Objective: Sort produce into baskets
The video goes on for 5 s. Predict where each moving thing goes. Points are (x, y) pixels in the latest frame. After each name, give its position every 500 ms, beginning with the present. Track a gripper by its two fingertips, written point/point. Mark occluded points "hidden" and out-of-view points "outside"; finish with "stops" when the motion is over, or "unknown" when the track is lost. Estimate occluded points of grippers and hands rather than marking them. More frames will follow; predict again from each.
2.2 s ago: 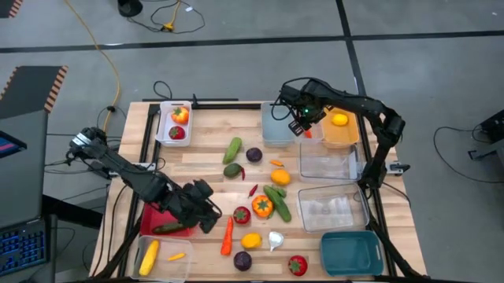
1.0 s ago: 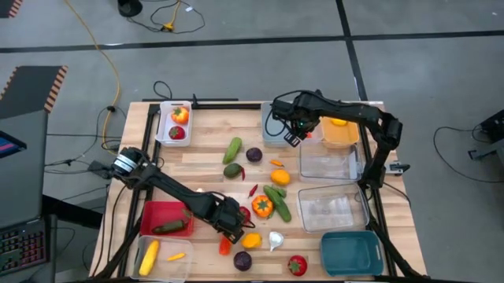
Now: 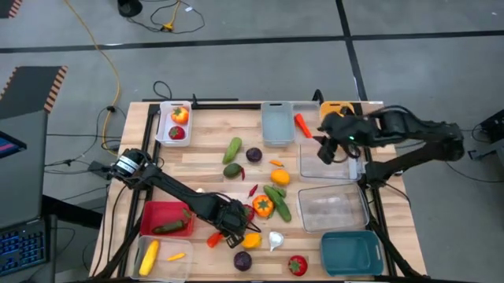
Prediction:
long orange carrot: (222, 232) (245, 202) (267, 171) (287, 139) (305, 114) (314, 119) (314, 126) stops
robot's left gripper: (231, 225)/(233, 229) (258, 199)/(259, 204) (285, 150)/(287, 154) (292, 106)/(295, 108) (306, 102)/(308, 104) (314, 103)/(319, 108) (314, 103)/(322, 111) (305, 99)/(311, 110) (264, 114)/(267, 128) (243, 167)/(241, 182) (238, 189)/(237, 205)
robot's right gripper: (312, 138)/(317, 130) (308, 153)/(312, 145) (301, 152)/(304, 143) (300, 150)/(302, 141) (300, 150)/(301, 141) (300, 151)/(302, 142) (300, 151)/(302, 142) (300, 155)/(302, 145) (301, 159)/(302, 149) stops

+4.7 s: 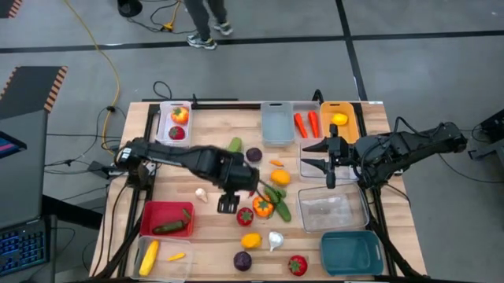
red tomato: (244, 215) (244, 215) (244, 215) hidden hidden hidden hidden hidden hidden hidden (179, 130)
robot's left gripper: (240, 180)/(238, 196) (237, 191)/(236, 208) (239, 191)/(239, 214) (242, 198)/(245, 222) (244, 203)/(247, 224) (246, 204)/(250, 225) (245, 206)/(248, 223) (242, 203)/(244, 218) (219, 149)/(222, 164) (180, 119)/(190, 129) (176, 118)/(187, 125)
robot's right gripper: (302, 159)/(303, 150) (302, 159)/(303, 150) (302, 159)/(303, 150) (302, 159)/(303, 150) (302, 159)/(303, 150) (302, 159)/(303, 150) (302, 159)/(303, 150) (289, 167)/(290, 157) (280, 172)/(282, 162) (275, 176)/(277, 166) (275, 175)/(276, 166)

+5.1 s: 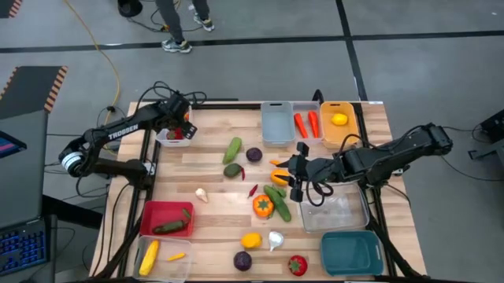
robot's left gripper: (176, 119)/(187, 126) (176, 118)/(187, 125) (175, 117)/(189, 127) (176, 112)/(191, 122) (181, 108)/(196, 118) (181, 108)/(196, 118) (183, 109)/(198, 119) (186, 110)/(200, 121) (189, 113)/(203, 123) stops
robot's right gripper: (275, 175)/(276, 166) (275, 175)/(276, 166) (275, 175)/(276, 166) (275, 176)/(276, 165) (274, 181)/(277, 163) (274, 183)/(277, 162) (286, 221)/(281, 199) (298, 265)/(288, 241) (301, 273)/(293, 249) (303, 277)/(295, 254) (302, 277)/(294, 254)

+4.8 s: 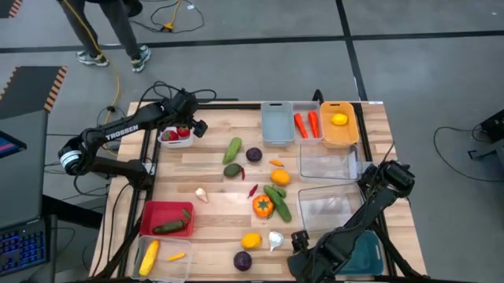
large red tomato: hidden hidden hidden (294, 258) (284, 247) (274, 237) (243, 198) (211, 162) (195, 143) (189, 137) (184, 142)
robot's left gripper: (190, 113)/(204, 124) (190, 113)/(204, 124) (190, 113)/(204, 124) (190, 113)/(204, 124) (193, 115)/(207, 126) (210, 110)/(220, 124) (201, 120)/(210, 137) (191, 126)/(199, 145) (182, 117)/(192, 135) (174, 121)/(187, 136) (173, 131)/(188, 140)
robot's right gripper: (302, 278)/(295, 255) (301, 276)/(294, 253) (304, 276)/(296, 253) (301, 274)/(295, 255) (296, 270)/(291, 252) (276, 245)/(273, 228) (250, 211)/(248, 194) (211, 171)/(213, 153) (194, 145)/(199, 131) (187, 142)/(193, 128) (183, 151)/(186, 135)

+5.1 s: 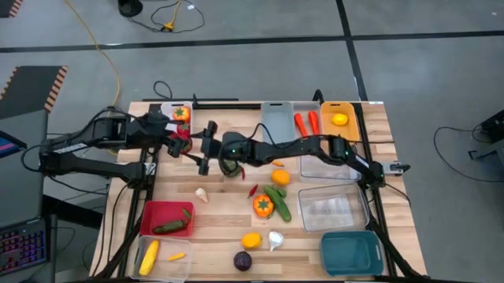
large red tomato: (183, 144) (182, 141) (182, 141) (179, 135) (170, 126) (169, 124) hidden hidden hidden (170, 123) (169, 122)
robot's left gripper: (174, 133)/(189, 142) (176, 136)/(189, 145) (178, 137)/(187, 143) (176, 134)/(186, 140) (157, 116)/(170, 122) (161, 114)/(173, 119) (162, 114)/(174, 120) (162, 116)/(174, 122) (161, 116)/(176, 123) (164, 110)/(179, 118) (210, 122)/(219, 132)
robot's right gripper: (182, 151)/(187, 135) (182, 151)/(186, 134) (181, 152)/(187, 133) (184, 148)/(192, 128) (213, 153)/(218, 132) (243, 167)/(248, 145) (262, 182)/(264, 159) (283, 178)/(288, 157) (293, 176)/(299, 158) stops

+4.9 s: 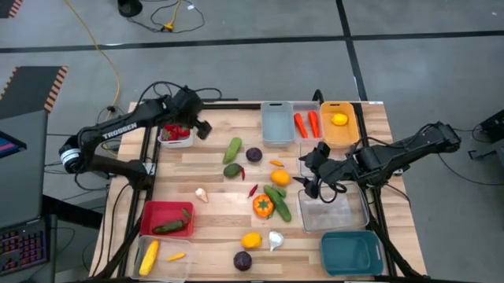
orange bell pepper: (263, 206) (263, 206) (263, 206) (263, 206) (263, 206) (263, 206) (263, 206) (266, 206) (265, 205) (255, 186) (225, 141)
robot's left gripper: (199, 117)/(210, 127) (232, 133)/(238, 146) (237, 144)/(241, 158) (256, 167)/(256, 185) (266, 181)/(265, 200) (266, 188)/(264, 210) (265, 194)/(262, 215) (268, 195)/(266, 215) (267, 196)/(266, 214) (259, 180)/(259, 199) (230, 129)/(236, 147)

